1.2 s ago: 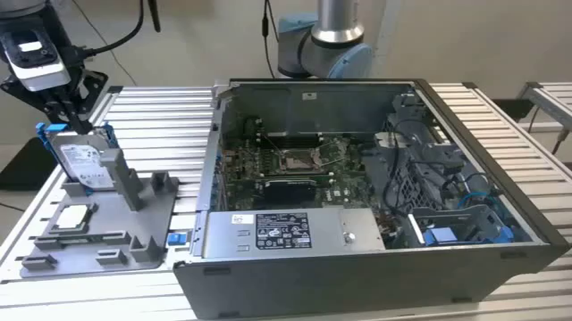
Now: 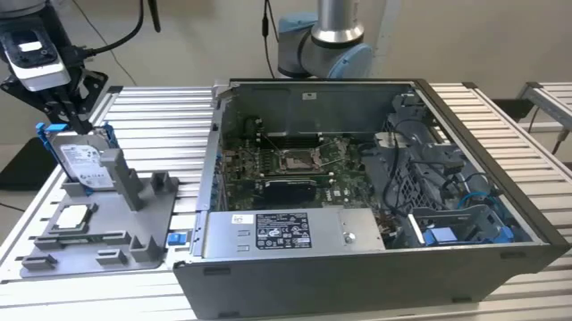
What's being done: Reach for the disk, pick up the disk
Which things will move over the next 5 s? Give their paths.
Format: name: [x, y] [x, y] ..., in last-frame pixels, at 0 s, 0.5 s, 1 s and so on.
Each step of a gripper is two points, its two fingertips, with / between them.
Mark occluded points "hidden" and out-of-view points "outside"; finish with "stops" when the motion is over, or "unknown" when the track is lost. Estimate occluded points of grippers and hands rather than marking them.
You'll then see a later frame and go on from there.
gripper: [98, 140]/[98, 140] [99, 137]/[99, 137] [101, 130]/[101, 130] [102, 126]/[102, 126] [100, 124]/[100, 124] [92, 122]/[92, 122] [86, 121]/[86, 121] [81, 120]/[81, 120] [78, 119]/[78, 119] [75, 119]/[75, 119] [72, 119]/[72, 119]

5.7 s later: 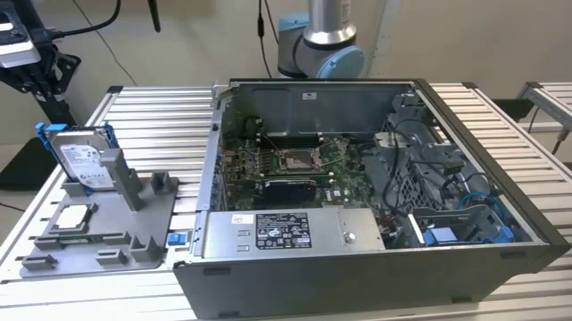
gripper: [66, 119]/[66, 119] [62, 119]/[62, 119] [57, 119]/[57, 119] [54, 120]/[54, 120] [54, 124]/[54, 124] [61, 126]/[61, 126] stops

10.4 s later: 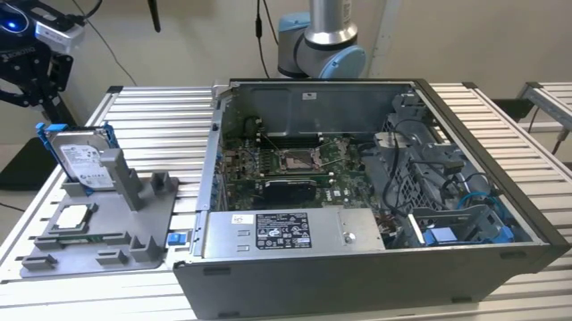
gripper: [61, 129]/[61, 129] [60, 129]/[60, 129] [60, 129]/[60, 129] [60, 129]/[60, 129] [60, 129]/[60, 129] [60, 129]/[60, 129] [61, 128]/[61, 128] [60, 127]/[60, 127] [66, 107]/[43, 138] stops

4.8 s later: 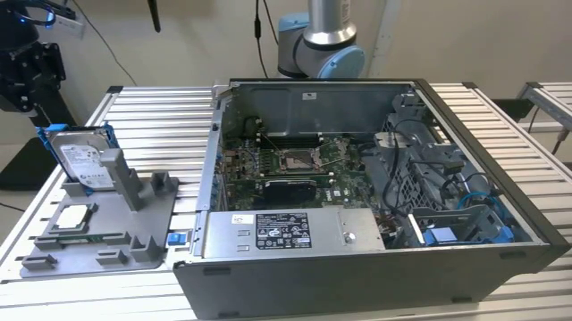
gripper: [67, 105]/[42, 139] [68, 107]/[44, 142] [70, 111]/[48, 145] [72, 115]/[51, 149] [74, 119]/[54, 153] [76, 123]/[57, 157] [79, 126]/[60, 161] [80, 130]/[63, 164] [83, 131]/[66, 165] [85, 134]/[69, 167] [85, 136]/[69, 170]

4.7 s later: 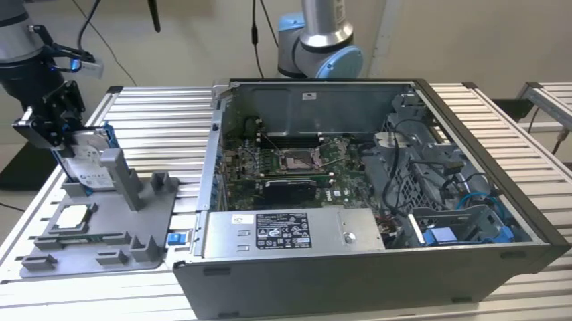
gripper: [85, 135]/[69, 168] [85, 137]/[69, 170] [86, 138]/[70, 172] [86, 139]/[71, 173] [82, 162]/[82, 162] stops

